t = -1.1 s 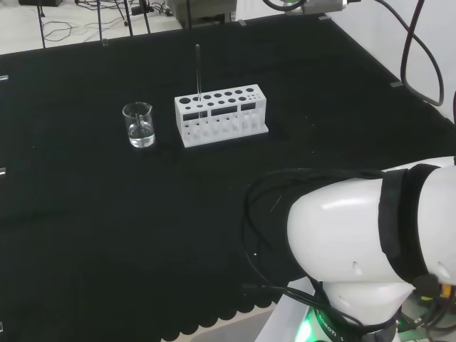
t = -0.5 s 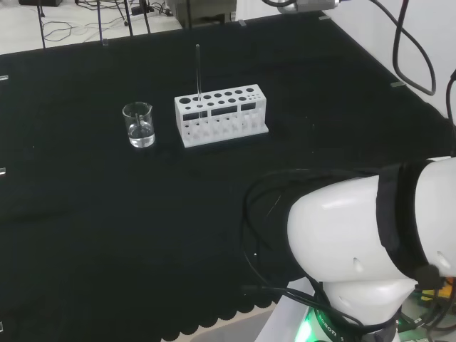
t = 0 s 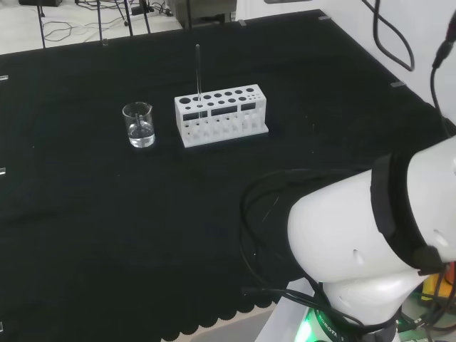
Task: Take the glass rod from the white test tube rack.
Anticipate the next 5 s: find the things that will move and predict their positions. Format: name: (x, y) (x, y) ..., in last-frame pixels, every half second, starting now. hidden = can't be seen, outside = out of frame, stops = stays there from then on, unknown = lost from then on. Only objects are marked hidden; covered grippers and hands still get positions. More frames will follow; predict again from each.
robot's hand: outside outside outside outside (160, 17) (166, 35) (165, 45) (174, 52) (175, 54) (164, 56) (163, 59)

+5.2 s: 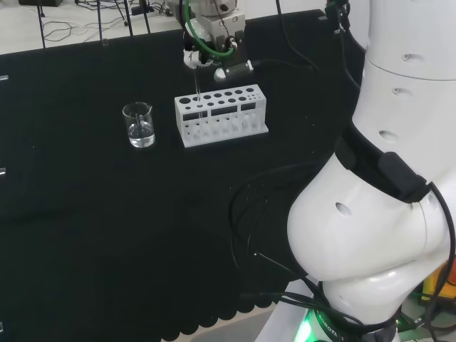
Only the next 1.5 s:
clear glass rod: (197, 89) (200, 76) (199, 63) (188, 42)
robot's hand: (164, 58) (175, 41) (174, 25) outside

